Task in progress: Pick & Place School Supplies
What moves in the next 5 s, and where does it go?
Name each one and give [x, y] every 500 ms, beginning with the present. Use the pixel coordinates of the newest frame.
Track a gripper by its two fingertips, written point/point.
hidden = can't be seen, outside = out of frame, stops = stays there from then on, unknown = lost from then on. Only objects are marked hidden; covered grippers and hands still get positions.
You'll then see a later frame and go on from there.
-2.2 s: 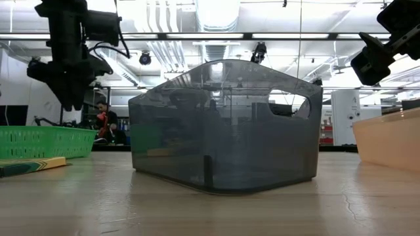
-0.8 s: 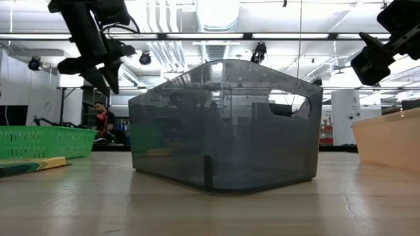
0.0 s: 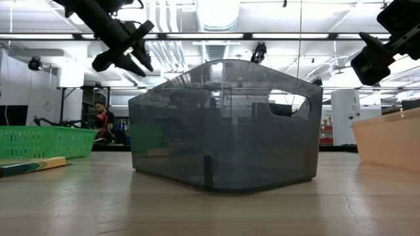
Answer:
robot's left gripper: [144, 74]/[150, 70] [155, 68]/[161, 63] [162, 60]/[167, 54] [159, 47]/[163, 40] [156, 32]/[157, 21] [143, 37]/[142, 25] [102, 52]/[103, 40] [66, 76]/[76, 66] [26, 89]/[46, 80] outside outside

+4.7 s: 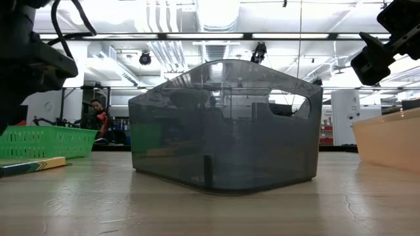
green plastic basket: [45, 142] [45, 142] [45, 142] [45, 142] [46, 142] [52, 142] [66, 143] [81, 143] [88, 143] stops
robot's left gripper: outside outside outside outside [14, 114]/[8, 114] [8, 139]/[1, 142] [35, 140]/[32, 142] [59, 140]/[61, 143] [60, 143]/[64, 143] [15, 137]/[17, 133] outside

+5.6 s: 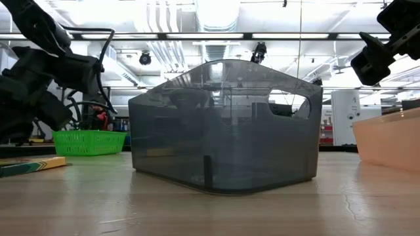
yellow and green crayon box: [26, 167] [26, 167] [30, 167] [33, 167] [36, 167] [38, 167] stops
yellow crayon box with hang tab: hidden hidden hidden hidden [19, 135] [61, 108] [104, 80] [140, 62] [171, 57] [191, 76] [204, 107]
robot's left gripper: outside outside outside [1, 148]/[1, 148] [30, 121]/[30, 121] [69, 92]/[69, 91] [106, 61]/[106, 61] [138, 32]/[138, 32] [162, 29]/[162, 29] [183, 42]/[183, 41] [196, 62]/[196, 61]

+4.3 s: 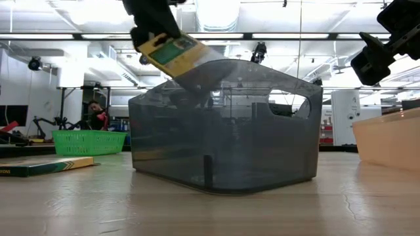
translucent gray plastic bin: [225, 127] [225, 127] [225, 127] [216, 108] [204, 85] [201, 80] [174, 102] [150, 125] stops
yellow crayon box with hang tab: [186, 63] [199, 95] [211, 127] [197, 134] [179, 138] [170, 139] [160, 152] [153, 165] [153, 165] [153, 167] [152, 168]
robot's left gripper: [176, 34]/[176, 34] [188, 55]/[188, 54] [202, 82]/[201, 82] [197, 123]/[196, 123] [178, 139]/[178, 138] [177, 139]/[177, 139] [181, 137]/[181, 135] [187, 129]/[188, 128] [187, 129]/[187, 128] [186, 130]/[186, 126] [187, 119]/[187, 113]

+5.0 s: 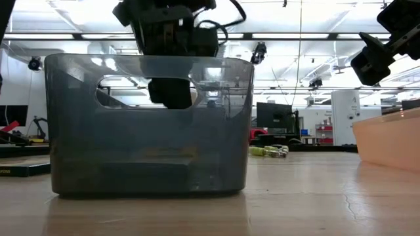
robot's left gripper: [187, 119]/[187, 113] [193, 68]/[194, 61] [146, 49]/[148, 45] [98, 64]/[107, 60] [64, 70]/[90, 65] [51, 71]/[83, 68] [15, 102]/[65, 100] [16, 127]/[73, 121] [8, 140]/[68, 134] [14, 145]/[70, 139] [21, 145]/[75, 138]

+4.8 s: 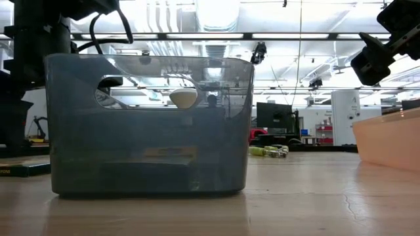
robot's left gripper: [20, 145]/[74, 138] [18, 155]/[73, 149] [17, 156]/[72, 150] [19, 156]/[74, 150] [20, 156]/[72, 150] [22, 155]/[73, 148] [22, 153]/[74, 146] [23, 152]/[74, 145] [13, 152]/[65, 147] [23, 152]/[75, 144] [37, 152]/[82, 143]

